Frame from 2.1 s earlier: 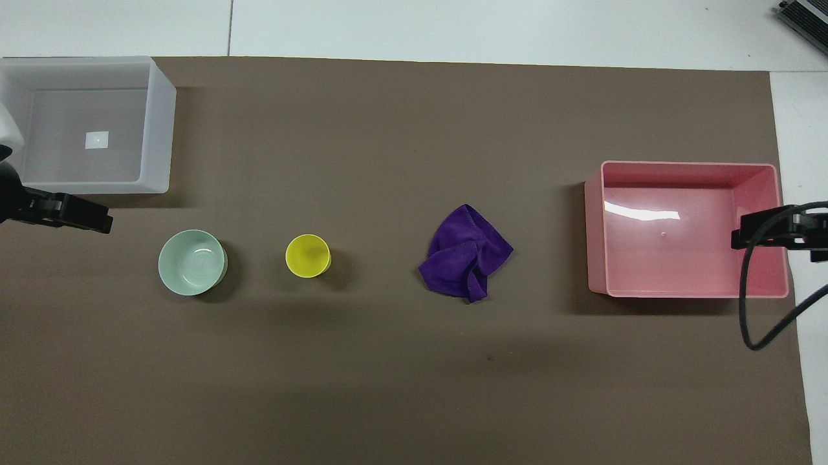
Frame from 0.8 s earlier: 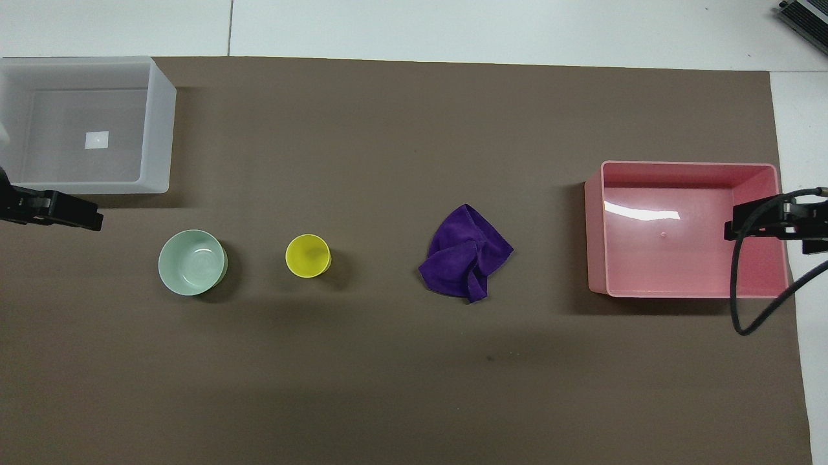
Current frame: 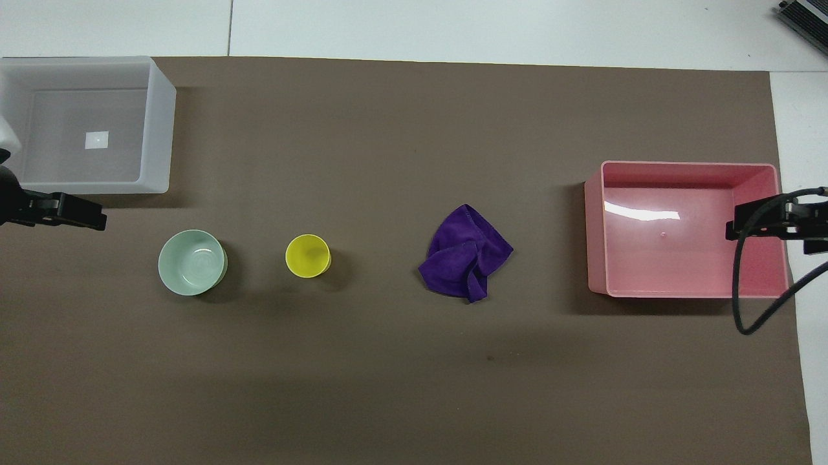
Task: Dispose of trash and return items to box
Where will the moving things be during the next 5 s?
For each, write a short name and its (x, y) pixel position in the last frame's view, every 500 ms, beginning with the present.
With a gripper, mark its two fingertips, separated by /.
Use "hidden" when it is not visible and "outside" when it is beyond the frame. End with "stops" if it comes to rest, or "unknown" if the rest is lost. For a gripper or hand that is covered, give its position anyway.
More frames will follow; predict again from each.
pale green bowl: (193, 262) (193, 262) (193, 262) (193, 262) (196, 260) (193, 245) (173, 215) (100, 132) (81, 113) (86, 118) (96, 129)
purple cloth: (464, 253) (464, 253) (464, 253) (464, 253) (464, 253) (464, 253) (464, 253) (483, 247) (548, 219) (627, 212) (667, 221)
robot's left gripper: (97, 220)/(31, 217) (140, 229)/(84, 227) (175, 245)/(126, 246) (191, 249)/(147, 252) (189, 260)/(167, 262) (170, 244)/(169, 244) (122, 186)/(120, 186) (68, 136)/(67, 136) (55, 122)/(54, 122) (59, 126)/(58, 127) (71, 139)/(70, 139)
robot's right gripper: (806, 244)/(732, 231) (805, 244)/(731, 231) (713, 202)/(649, 192) (580, 217)/(528, 211) (508, 252)/(462, 250) (491, 253)/(447, 251) (483, 260)/(455, 258) (480, 250)/(475, 249) (567, 220)/(561, 218) (664, 217)/(658, 216) (681, 230)/(675, 230)

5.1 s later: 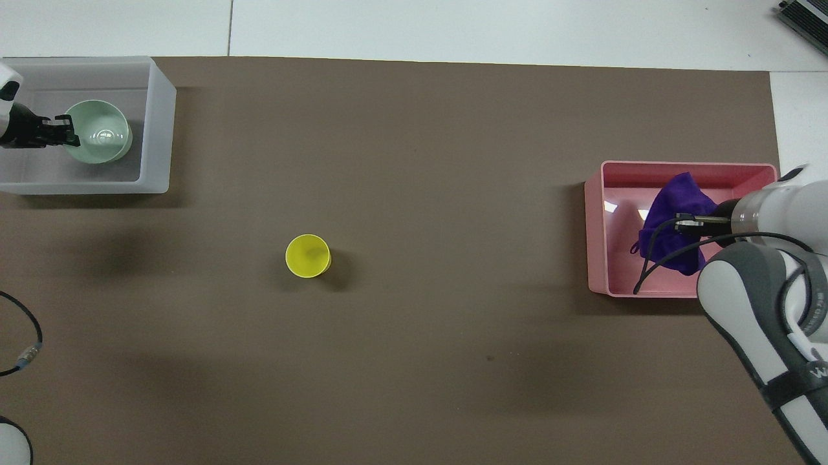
yellow cup: (308, 256) (308, 256) (308, 256) (308, 256) (308, 256) (308, 256) (308, 256) (308, 256) (303, 249) (289, 233) (234, 201)
purple cloth: (678, 223) (656, 232) stops
robot's left gripper: (72, 140)/(71, 141) (79, 141)/(60, 145) (77, 115)/(27, 122) (173, 167)/(121, 165) (280, 215)/(230, 212) (302, 250)/(254, 246) (305, 249)/(262, 246) (297, 252)/(284, 252) (292, 251)/(291, 251) (227, 202)/(226, 202) (108, 142)/(106, 142)
robot's right gripper: (675, 235)/(670, 235) (681, 235)/(653, 232) (715, 229)/(663, 224) (755, 234)/(694, 225) outside/(755, 234) (821, 250)/(749, 237) (814, 249)/(741, 239) stops

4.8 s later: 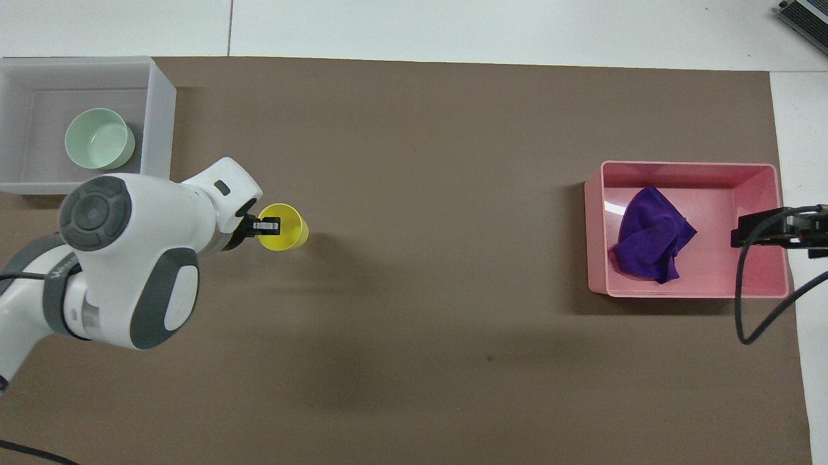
yellow cup: (282, 227) (126, 141) (85, 124) (84, 126) (90, 133) stops
robot's left gripper: (140, 155)/(138, 155) (70, 127)/(69, 128) (53, 125)/(52, 125) (58, 132)/(57, 132) (64, 134)/(63, 134) (74, 136)/(60, 140) (86, 131)/(34, 137) (135, 185)/(78, 181) (119, 194)/(54, 182) (94, 218)/(24, 204) (89, 222)/(18, 212)

